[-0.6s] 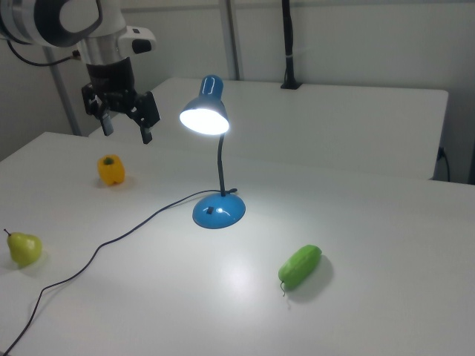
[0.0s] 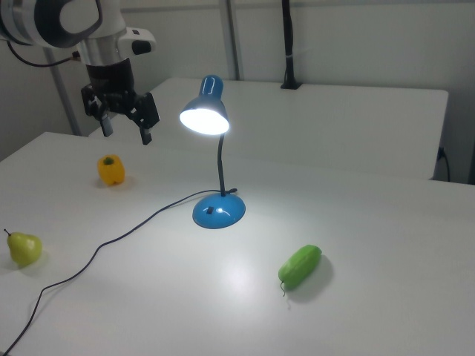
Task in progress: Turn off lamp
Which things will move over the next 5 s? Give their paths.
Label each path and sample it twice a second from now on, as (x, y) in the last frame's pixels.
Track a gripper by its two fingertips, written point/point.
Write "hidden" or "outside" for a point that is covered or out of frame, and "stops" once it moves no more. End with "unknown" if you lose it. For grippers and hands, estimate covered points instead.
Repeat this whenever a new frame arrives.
gripper: (147, 143)/(112, 136) (147, 143)/(112, 136) (147, 143)/(112, 136) (147, 143)/(112, 136) (147, 143)/(112, 136) (141, 148)/(119, 144) (130, 147)/(130, 147) (126, 145)/(126, 145) (124, 157)/(124, 157) (143, 178)/(142, 178) (161, 187)/(161, 187)

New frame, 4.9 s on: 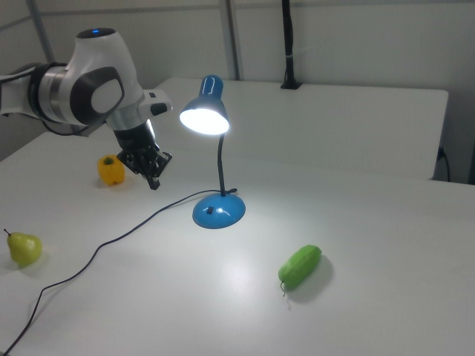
gripper: (156, 187)/(156, 187) (173, 186)/(173, 186) (189, 190)/(189, 190) (206, 198)/(205, 198) (208, 206)/(208, 206) (209, 209)/(209, 209) (210, 212)/(210, 212) (210, 214)/(210, 214) (201, 232)/(200, 232) (180, 218)/(158, 215) (144, 168)/(115, 160)

